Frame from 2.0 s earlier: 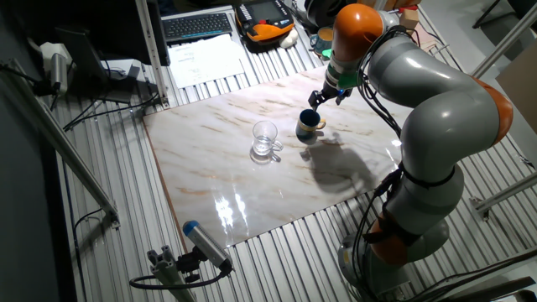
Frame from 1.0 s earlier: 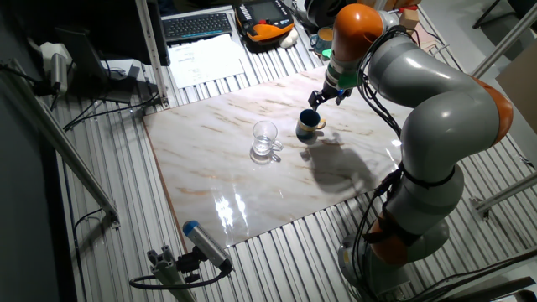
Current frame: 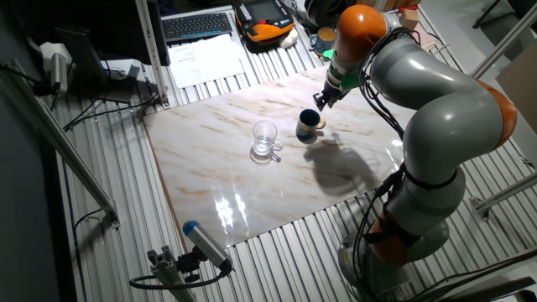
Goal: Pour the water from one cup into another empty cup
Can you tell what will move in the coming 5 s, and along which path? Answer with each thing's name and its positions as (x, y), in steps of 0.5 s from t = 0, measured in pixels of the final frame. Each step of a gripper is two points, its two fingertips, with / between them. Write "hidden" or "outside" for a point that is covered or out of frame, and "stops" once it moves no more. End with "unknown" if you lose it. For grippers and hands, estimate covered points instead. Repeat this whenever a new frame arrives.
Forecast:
gripper: (319, 109)/(326, 106) (323, 108)/(323, 108) (323, 108)/(323, 108) (323, 108)/(323, 108) (321, 108)/(321, 108) (317, 110)/(317, 110) (313, 112)/(313, 112) (308, 114)/(308, 114) (301, 118)/(301, 118) (296, 121)/(296, 121) (291, 125)/(291, 125)

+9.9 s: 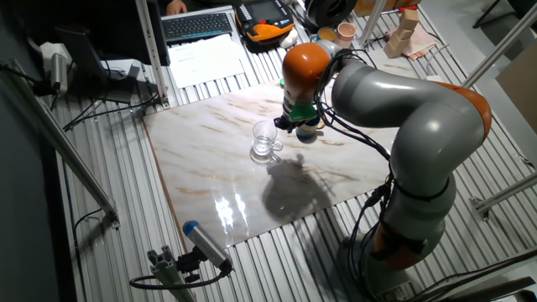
gripper: (288, 130)/(288, 130) (284, 132)/(284, 132) (281, 129)/(281, 129) (280, 125)/(280, 125) (280, 121)/(280, 121) (280, 118)/(280, 118) (280, 115)/(280, 115) (280, 115)/(280, 115) (280, 115)/(280, 115) (279, 115)/(279, 115) (271, 117)/(271, 117)

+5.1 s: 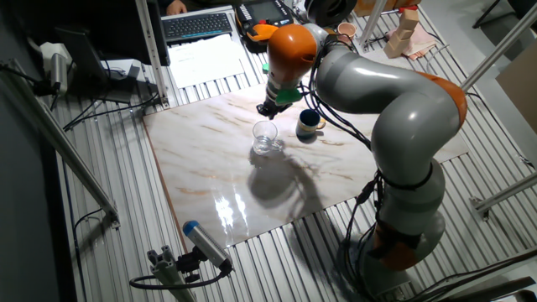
gripper: (270, 117)/(270, 117) (261, 124)/(261, 124) (258, 128)/(258, 128) (254, 131)/(254, 131) stops

